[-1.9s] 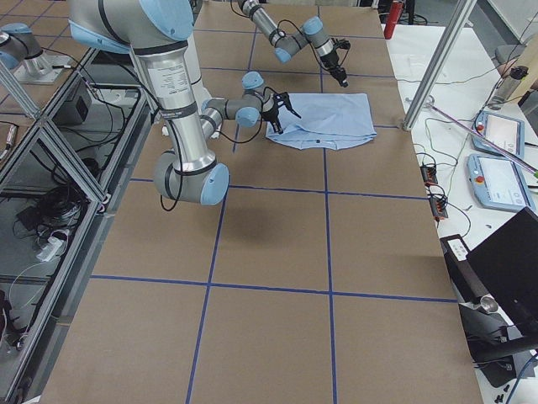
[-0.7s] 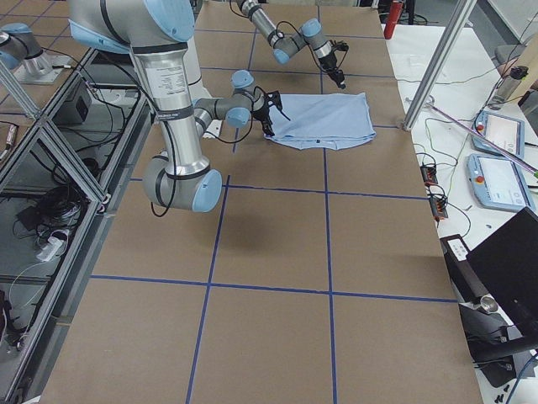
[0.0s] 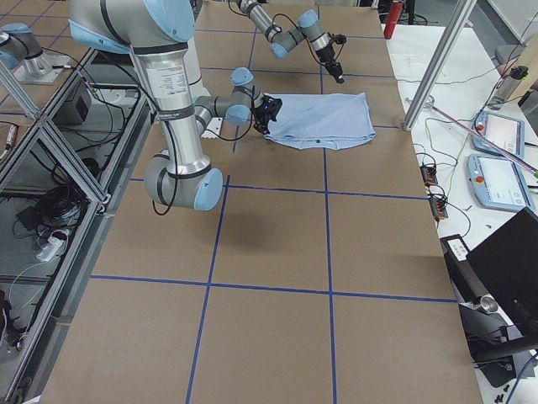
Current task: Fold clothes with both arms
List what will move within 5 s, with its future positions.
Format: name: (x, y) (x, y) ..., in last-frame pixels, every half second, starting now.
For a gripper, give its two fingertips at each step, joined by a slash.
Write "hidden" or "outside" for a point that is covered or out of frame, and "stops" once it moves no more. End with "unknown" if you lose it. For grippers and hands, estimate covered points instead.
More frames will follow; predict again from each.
light blue shirt: (320, 120) (320, 120) (320, 120) (320, 120) (321, 120) (321, 120) (321, 120) (321, 120) (321, 120) (318, 119) (299, 116)
robot's left gripper: (340, 83)/(343, 84) (337, 76)/(340, 76) (336, 76)/(339, 76) (335, 76)/(338, 76) (334, 76)/(337, 76) (306, 78)/(309, 77) (274, 89)/(278, 90) (264, 94)/(269, 96) (264, 95)/(268, 97) (265, 92)/(265, 93) (248, 80)/(248, 80)
robot's right gripper: (275, 122)/(269, 133) (277, 126)/(268, 137) (276, 129)/(268, 139) (274, 133)/(271, 137) (274, 132)/(273, 132) (274, 127)/(273, 128) (274, 127)/(273, 128) (274, 127)/(273, 127) (274, 126)/(273, 127) (273, 125)/(272, 126) (255, 115)/(254, 116)

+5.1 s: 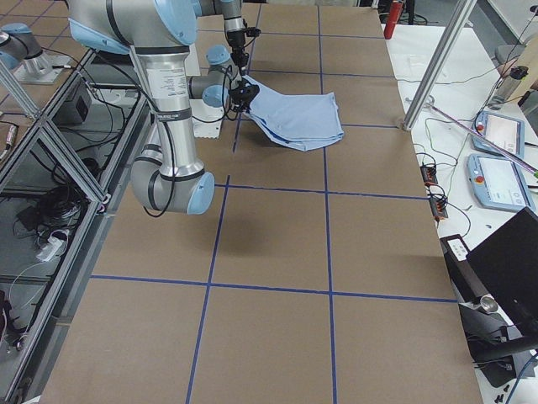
light blue shirt: (293, 116) (296, 117) (299, 118) (302, 119) (305, 119) (308, 121) stops
robot's left gripper: (244, 77)/(244, 77) (253, 64)/(253, 64) (283, 68)/(283, 68) (307, 71)/(307, 71) (331, 80)/(331, 80) (349, 71)/(352, 74) (343, 65)/(346, 66) (340, 62)/(343, 64) (339, 61)/(341, 62) (337, 60)/(340, 61) (337, 54)/(339, 56)
robot's right gripper: (250, 112)/(249, 112) (262, 104)/(261, 105) (293, 107)/(292, 107) (310, 114)/(309, 115) (327, 121)/(327, 122) (354, 120)/(347, 132) (345, 114)/(337, 130) (330, 127)/(328, 130) (337, 136)/(337, 136) (354, 148)/(354, 148) (361, 158)/(361, 158)

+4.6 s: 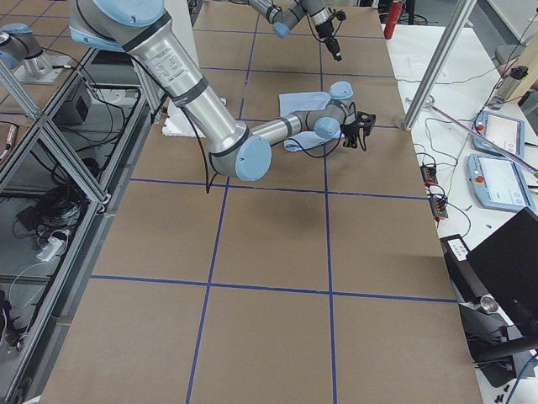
robot's left gripper: (337, 60)/(340, 61) (338, 51)/(340, 54) (350, 12)/(350, 15) outside outside outside outside outside stops
robot's right gripper: (355, 148)/(355, 148) (363, 160)/(363, 160) (386, 181)/(386, 185) (403, 185)/(403, 188) (415, 189)/(416, 192) (400, 200)/(403, 211) (363, 200)/(369, 226) (332, 211)/(337, 238) (315, 224)/(319, 251) (317, 224)/(321, 251) (316, 210)/(319, 236)

